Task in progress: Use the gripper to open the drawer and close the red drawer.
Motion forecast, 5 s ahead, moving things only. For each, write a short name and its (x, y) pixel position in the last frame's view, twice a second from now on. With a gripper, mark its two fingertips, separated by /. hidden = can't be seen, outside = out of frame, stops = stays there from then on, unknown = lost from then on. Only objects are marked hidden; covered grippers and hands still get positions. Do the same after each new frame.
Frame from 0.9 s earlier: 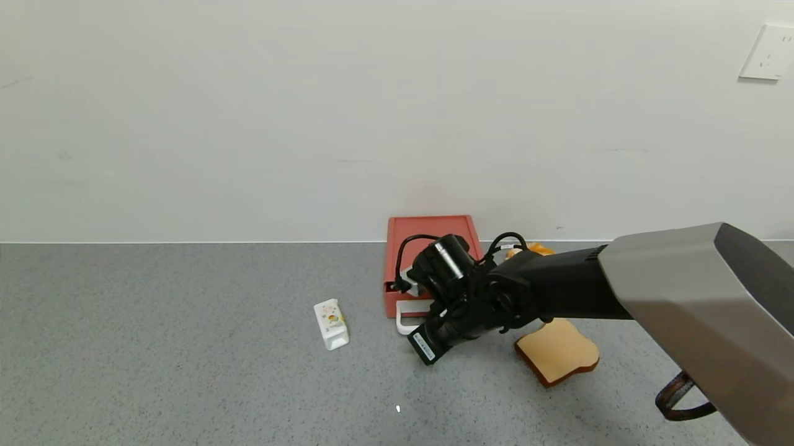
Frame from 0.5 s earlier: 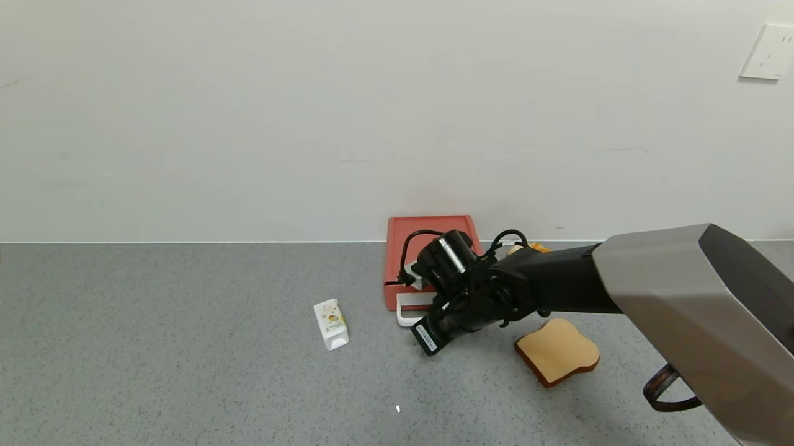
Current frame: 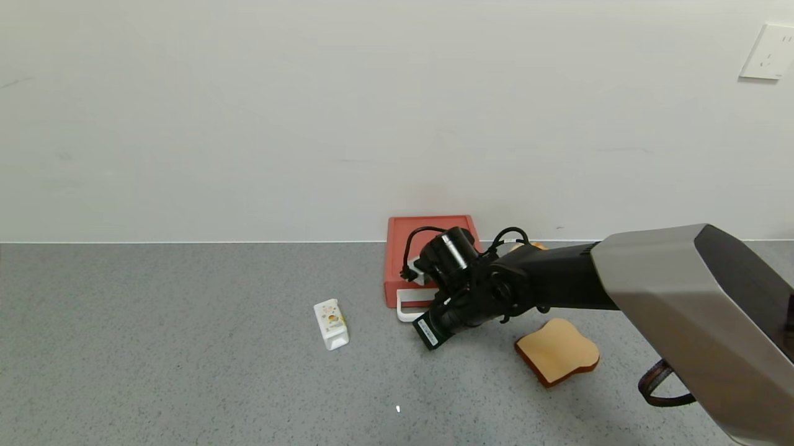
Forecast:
robot's right gripper: (428, 327)/(431, 325) (434, 333)/(436, 331) (458, 331)/(460, 328) (503, 326)/(513, 314) (527, 323)/(556, 294) (586, 324)/(626, 286) (679, 340)/(727, 295) outside outside outside outside

